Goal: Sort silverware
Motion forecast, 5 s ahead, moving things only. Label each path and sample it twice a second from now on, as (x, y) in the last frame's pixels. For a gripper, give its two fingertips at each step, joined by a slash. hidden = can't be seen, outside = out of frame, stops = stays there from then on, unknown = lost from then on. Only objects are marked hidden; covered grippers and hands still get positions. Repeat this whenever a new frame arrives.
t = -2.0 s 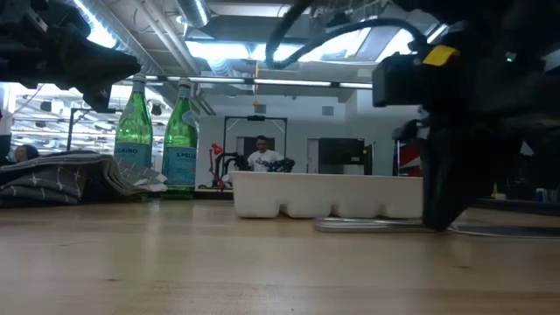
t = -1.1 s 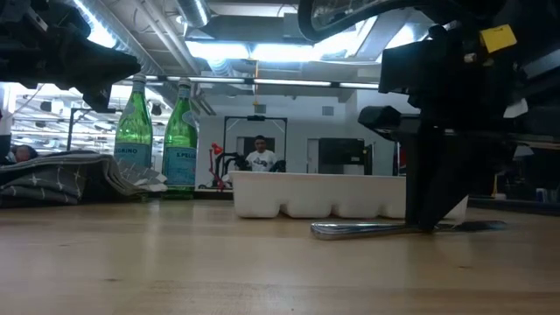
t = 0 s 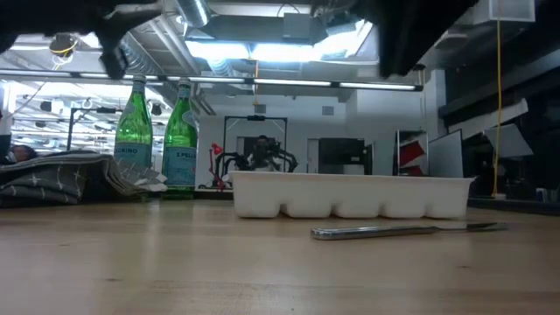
silver table knife: (409, 231) (409, 231) (409, 231) (409, 231) (409, 231) (409, 231) (409, 231) (404, 230) (390, 227) (383, 228) (388, 229)
robot's left gripper: (159, 11)/(157, 3) outside (420, 13)/(427, 2) (447, 90)/(457, 81) (436, 144)/(446, 139) (436, 191)/(459, 185) (416, 219)/(437, 220) (403, 228)/(416, 230) (373, 248)/(378, 250) (343, 259)/(352, 263) (363, 255)/(374, 257)
robot's right gripper: (398, 78)/(383, 80) (471, 8)/(455, 15) outside outside (540, 8)/(517, 25) outside/(515, 11) outside/(515, 12) outside/(515, 12) outside/(515, 12) outside/(520, 0) outside

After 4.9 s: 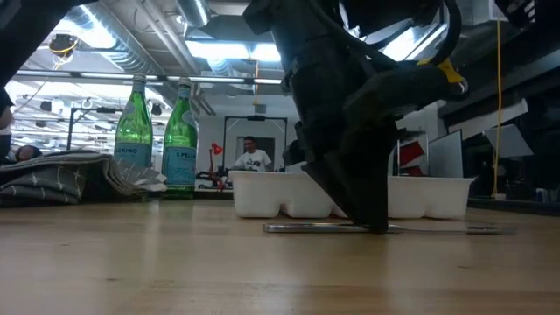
silver table knife: (388, 229) (388, 229) (391, 229) (382, 229) (385, 230) (388, 230) (422, 218) (448, 198) (509, 140) (510, 108) (470, 114)
robot's left gripper: (362, 255)/(372, 258) (368, 252)/(384, 256) (364, 251)/(372, 254) (366, 252)/(369, 253) (378, 236)/(383, 237) (398, 224)/(405, 223) (441, 207)/(449, 204) (449, 200)/(458, 196) (513, 148)/(521, 141) (512, 121)/(517, 115) (481, 126)/(485, 120)
robot's right gripper: outside (531, 37)/(512, 53) (532, 56)/(513, 71) (533, 55)/(514, 70) (534, 56)/(514, 71) (534, 56)/(514, 71) (539, 56)/(518, 71) (545, 55)/(523, 70) (558, 47)/(534, 65) outside/(542, 39) outside/(542, 35)

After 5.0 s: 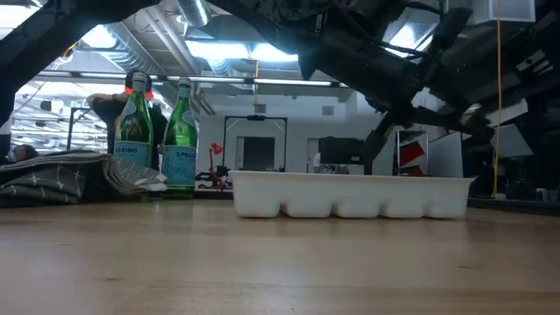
silver table knife: (470, 114) (384, 140) (315, 166) hidden hidden hidden hidden hidden hidden hidden hidden
robot's left gripper: (481, 126)/(485, 120) (351, 132)/(356, 130) (311, 165)/(316, 164) (321, 186)/(325, 184) (327, 189)/(335, 184) (331, 138)/(343, 131) (237, 32)/(246, 26) (141, 49)/(147, 45) (127, 69)/(128, 60) (131, 26)/(126, 17) (146, 59)/(143, 52)
robot's right gripper: outside/(542, 35) outside/(542, 38) outside/(542, 44) (556, 8)/(528, 27) (558, 9)/(530, 28) outside/(530, 17) (535, 5)/(514, 22) (479, 31)/(473, 43) (469, 33)/(467, 44) (466, 39)/(466, 49) (464, 61)/(464, 70)

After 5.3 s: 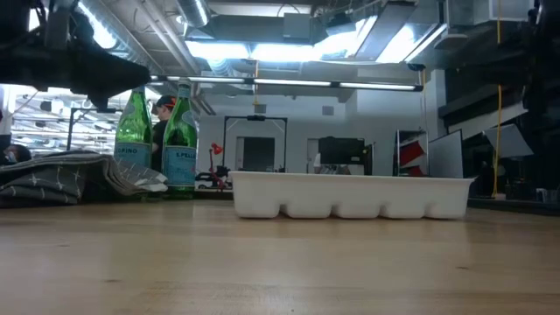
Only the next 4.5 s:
robot's right gripper: (464, 63)/(464, 73) (481, 47)/(474, 60) outside/(498, 7) outside outside/(528, 19) (478, 66)/(463, 76) (458, 87)/(448, 95) stops

